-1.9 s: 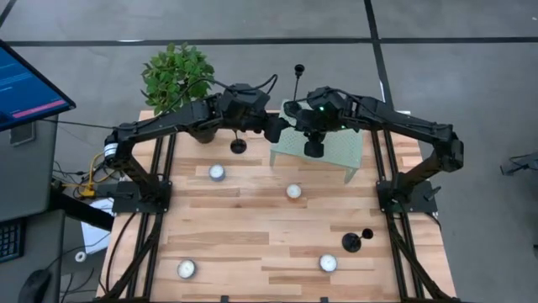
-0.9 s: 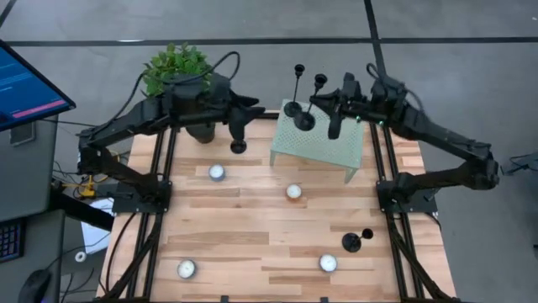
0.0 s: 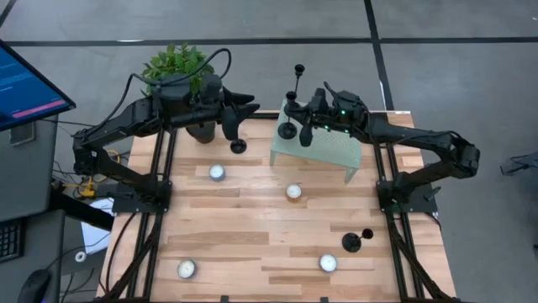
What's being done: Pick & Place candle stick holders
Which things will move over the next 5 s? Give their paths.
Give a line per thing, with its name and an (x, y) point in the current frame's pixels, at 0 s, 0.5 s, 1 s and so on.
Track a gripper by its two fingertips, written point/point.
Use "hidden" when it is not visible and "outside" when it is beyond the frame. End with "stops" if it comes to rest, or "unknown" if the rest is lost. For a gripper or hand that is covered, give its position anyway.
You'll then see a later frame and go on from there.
right gripper: (288, 111)/(287, 114) (290, 113)/(289, 116) (290, 112)/(290, 115) (290, 114)/(289, 117) (290, 116)/(289, 119) (289, 117)/(289, 120) (289, 117)/(288, 121) (289, 118)/(289, 123) (291, 118)/(289, 126) (330, 121)/(326, 134) (376, 152)/(372, 165)

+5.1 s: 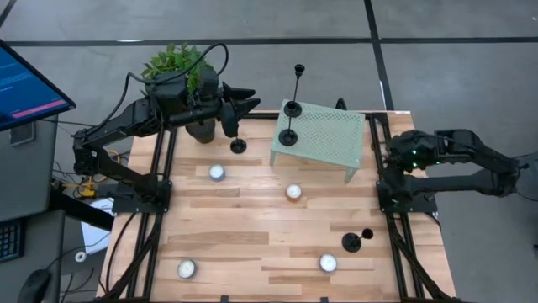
black candlestick holder: (356, 240) (356, 240) (356, 240) (356, 240) (356, 240) (356, 240) (356, 240) (355, 212) (351, 141) (341, 100) (322, 98)
right gripper: (385, 160)/(382, 173) (382, 177)/(383, 190) (378, 193)/(381, 206) (372, 207)/(376, 221) (366, 222)/(370, 235) (361, 230)/(365, 240) (358, 233)/(361, 239) (355, 207)/(357, 210) (355, 137)/(355, 141) (340, 98)/(340, 101) (319, 95)/(319, 98)

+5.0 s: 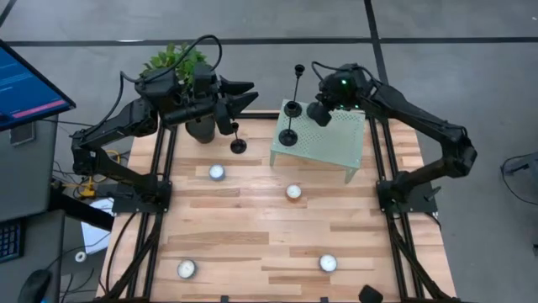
left gripper: (254, 85)/(258, 94) (254, 84)/(258, 93) (254, 83)/(258, 93) (254, 83)/(258, 93) (253, 86)/(258, 96) (249, 104)/(255, 112) (237, 124)/(244, 125) (230, 125)/(239, 127) (231, 130)/(240, 133) (233, 130)/(241, 135) (235, 129)/(241, 136)
right gripper: (319, 95)/(319, 98) (316, 95)/(316, 98) (314, 96)/(314, 99) (315, 95)/(314, 100) (319, 91)/(313, 101) (339, 87)/(330, 97) (356, 88)/(346, 98) (356, 91)/(347, 101) stops

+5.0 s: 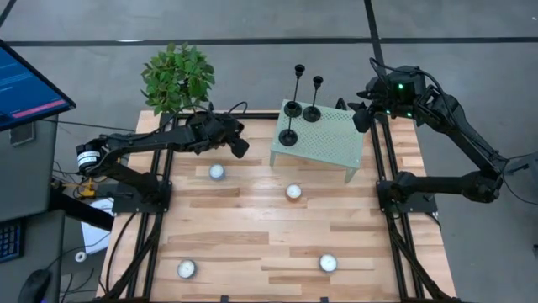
short black candlestick holder: (237, 137) (236, 135) (236, 135) (236, 135) (236, 135) (236, 135) (236, 135) (236, 135) (237, 135) (240, 137) (246, 146)
left gripper: (235, 129)/(241, 136) (235, 127)/(241, 136) (239, 123)/(245, 133) (235, 125)/(243, 136) (229, 120)/(241, 127) (228, 121)/(240, 126) (229, 120)/(240, 127) (230, 120)/(238, 126) (235, 121)/(238, 126) (238, 122)/(241, 127) (241, 131)/(243, 135)
right gripper: (356, 94)/(347, 104) (357, 96)/(349, 105) (355, 98)/(347, 107) (355, 98)/(347, 108) (356, 101)/(348, 110) (356, 101)/(348, 110) (355, 101)/(348, 111) (354, 102)/(347, 111) (354, 102)/(347, 111) (353, 103)/(346, 113) (337, 115)/(333, 126)

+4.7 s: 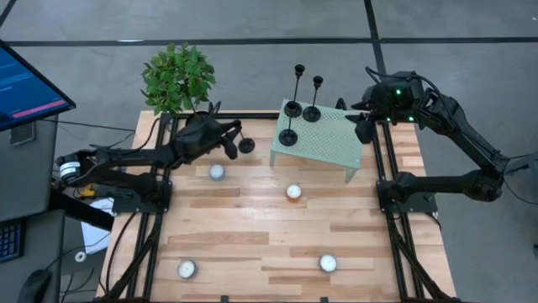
short black candlestick holder: (243, 137) (248, 152) (253, 164) (255, 167) (254, 167) (254, 168) (261, 159) (292, 135) (327, 124) (317, 130) (313, 133)
left gripper: (240, 123)/(242, 127) (241, 136)/(244, 140) (243, 148)/(245, 151) (242, 151)/(245, 154) (243, 151)/(245, 155) (243, 152)/(245, 156) (243, 152)/(245, 160) (242, 148)/(244, 160) (240, 142)/(243, 152) stops
right gripper: (351, 106)/(345, 116) (329, 121)/(326, 132) (302, 136)/(303, 149) (265, 153)/(266, 167) (249, 157)/(250, 172) (247, 161)/(248, 169) (254, 154)/(255, 157) (288, 129)/(288, 132) (325, 117)/(324, 120) (316, 123)/(315, 127) (311, 125)/(310, 129)

